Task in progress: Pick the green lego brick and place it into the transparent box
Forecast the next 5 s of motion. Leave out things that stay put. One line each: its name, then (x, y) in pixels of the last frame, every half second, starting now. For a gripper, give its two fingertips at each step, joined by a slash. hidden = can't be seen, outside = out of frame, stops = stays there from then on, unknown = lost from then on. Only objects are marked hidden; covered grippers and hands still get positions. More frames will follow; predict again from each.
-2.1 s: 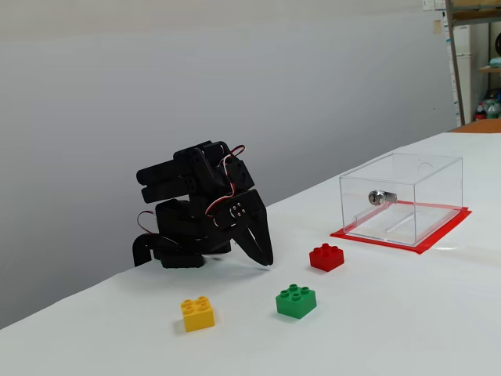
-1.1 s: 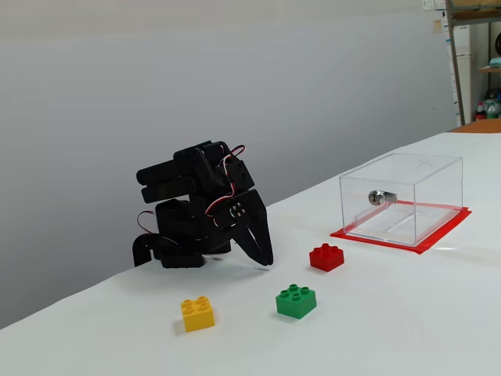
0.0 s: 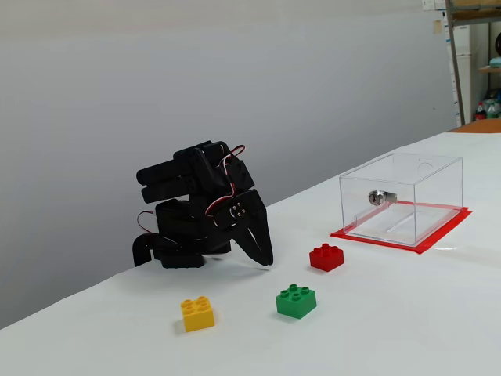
green lego brick: (296, 302) (296, 302) (296, 302) (296, 302) (296, 302) (296, 302) (296, 302) (296, 302) (296, 302) (299, 299) (305, 282)
gripper: (270, 262)/(270, 262) (270, 262)/(270, 262) (270, 262)/(270, 262) (266, 242)/(266, 242) (269, 234)/(269, 234) (297, 239)/(296, 239) (300, 260)/(286, 268) (309, 273)/(277, 294) (313, 292)/(282, 314) (312, 300)/(279, 322) (313, 302)/(300, 311)

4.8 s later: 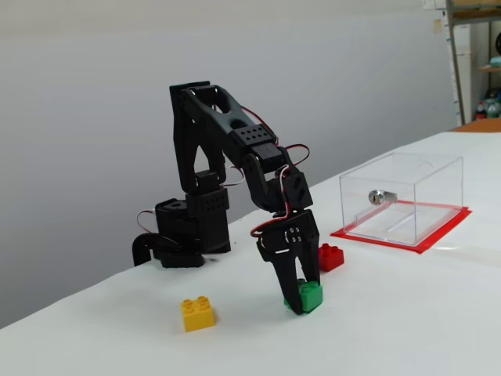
green lego brick: (304, 296) (307, 260) (309, 224) (309, 189) (318, 159) (337, 143) (359, 128) (375, 128) (387, 138) (396, 174) (402, 216)
gripper: (313, 303)/(299, 312) (316, 288)/(302, 296) (318, 225)/(304, 229) (316, 186)/(303, 188) (336, 164)/(326, 169) (354, 147)/(351, 151) (365, 129)/(368, 132) (376, 123)/(383, 125) (382, 138)/(391, 140) (383, 146)/(398, 151) (383, 146)/(395, 150)

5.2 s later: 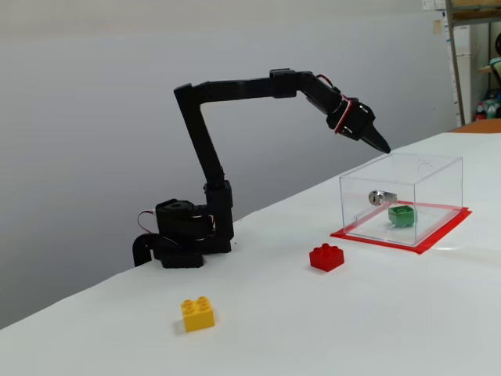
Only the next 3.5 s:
gripper: (375, 150)/(376, 151) (348, 147)/(348, 147) (314, 163)/(314, 163) (276, 219)/(276, 219) (274, 230)/(274, 230) (281, 244)/(281, 244) (281, 259)/(281, 259) (269, 262)/(269, 262)

